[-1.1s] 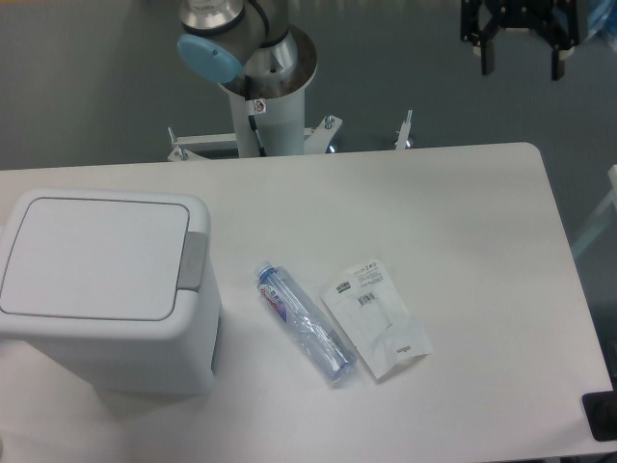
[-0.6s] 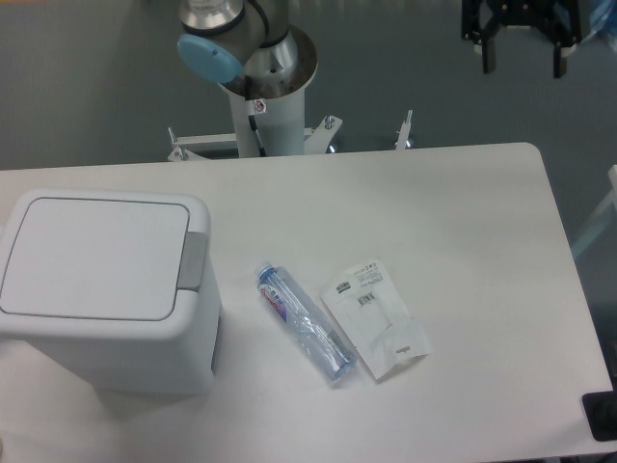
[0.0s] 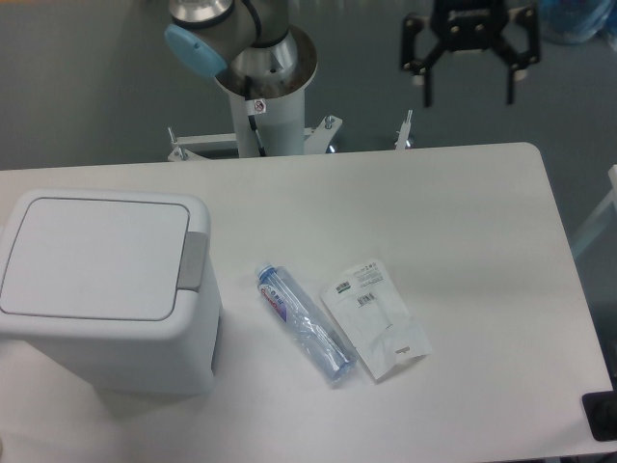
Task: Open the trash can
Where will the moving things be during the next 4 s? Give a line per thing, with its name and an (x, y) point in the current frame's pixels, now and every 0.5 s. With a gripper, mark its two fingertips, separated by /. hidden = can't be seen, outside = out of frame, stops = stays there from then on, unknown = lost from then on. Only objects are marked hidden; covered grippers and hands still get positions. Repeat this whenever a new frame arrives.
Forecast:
white trash can lid: (94, 258) (94, 258) (94, 258) (94, 258) (94, 258) (94, 258) (94, 258) (61, 239) (13, 223)
gripper: (512, 97)/(435, 101) (404, 157)/(330, 159) (324, 221)/(252, 219) (295, 265)/(220, 264) (281, 272)/(207, 269) (275, 274)/(201, 271) (274, 275)/(201, 271) (274, 275)/(202, 272) (276, 270)/(199, 265)

